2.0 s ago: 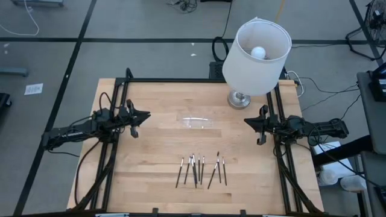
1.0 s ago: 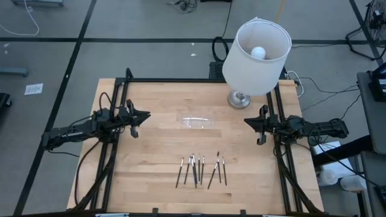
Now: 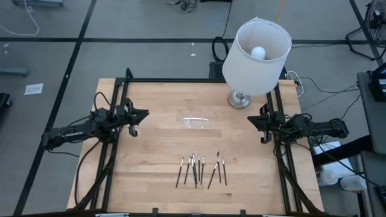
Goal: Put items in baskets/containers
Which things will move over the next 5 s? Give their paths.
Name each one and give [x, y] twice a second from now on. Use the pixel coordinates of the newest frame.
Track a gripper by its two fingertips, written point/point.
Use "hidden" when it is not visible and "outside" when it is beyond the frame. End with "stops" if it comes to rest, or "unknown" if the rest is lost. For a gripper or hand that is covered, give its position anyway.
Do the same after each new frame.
robot's left gripper: [149, 111]/[150, 113] [150, 113]/[150, 115] [150, 110]/[150, 112] [148, 106]/[148, 107] [146, 104]/[147, 105] stops
robot's right gripper: [246, 120]/[246, 120] [248, 113]/[248, 113] [228, 132]/[228, 132] [233, 153]/[233, 153] [224, 159]/[226, 156] [223, 162]/[228, 156] [223, 167]/[229, 162] [222, 166]/[228, 161] [223, 166]/[229, 161] [226, 162]/[227, 161] [225, 159]/[225, 159]

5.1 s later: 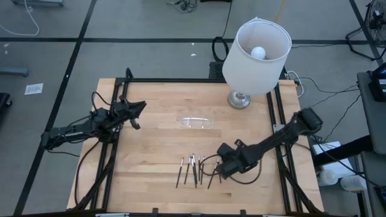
thin black makeup brush: hidden [209, 140] [201, 133] [199, 130] [198, 130] [195, 131] stops
robot's left gripper: [146, 102]/[147, 104] [148, 107]/[149, 109] [150, 119]/[150, 121] [166, 113]/[166, 116] [190, 127]/[189, 131] [192, 130]/[191, 133] [192, 129]/[190, 138] [195, 128]/[193, 139] [197, 129]/[195, 139] [196, 133]/[196, 134] [196, 131]/[196, 132]
robot's right gripper: [223, 157]/[223, 157] [209, 139]/[209, 139] [202, 132]/[202, 132] [199, 129]/[199, 129] [198, 129]/[198, 129] [196, 129]/[196, 129] [193, 131]/[193, 131] stops

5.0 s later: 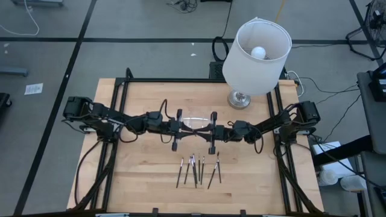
thin black makeup brush: [194, 133] [188, 123] [182, 114] [183, 113] [184, 113] [184, 115] [185, 116] [188, 118] stops
robot's left gripper: [196, 131]/[196, 132] [184, 116]/[184, 117] [182, 110]/[182, 111] [185, 109]/[185, 110] [184, 110]/[185, 110] [185, 113]/[185, 113] [186, 112]/[186, 112] [189, 114]/[189, 114] [188, 112]/[191, 116] [179, 105]/[183, 109] [160, 103]/[163, 107]

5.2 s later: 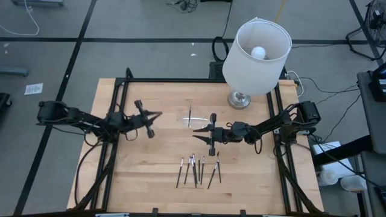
robot's right gripper: [193, 134]/[193, 131] [193, 139]/[193, 135] [193, 139]/[193, 136] [196, 145]/[196, 145] [206, 174]/[206, 174] [215, 180]/[215, 180] [217, 179]/[217, 179] [222, 176]/[222, 176] [225, 173]/[225, 173] [228, 169]/[228, 169] [228, 166]/[228, 166]

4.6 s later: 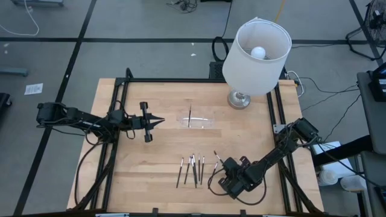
dark-bristled black makeup brush: [224, 164] [224, 163] hidden [224, 163] [224, 163] [224, 162] [224, 162] hidden [205, 127] [207, 115] [208, 113]
robot's right gripper: [229, 168]/[229, 168] [227, 167]/[227, 167] [215, 166]/[215, 166] [218, 156]/[219, 155] [218, 158]/[224, 153] [220, 158]/[226, 154] [223, 154]/[223, 154] [213, 144]/[213, 144] [200, 123]/[200, 123] [207, 107]/[207, 107] [207, 108]/[207, 108]

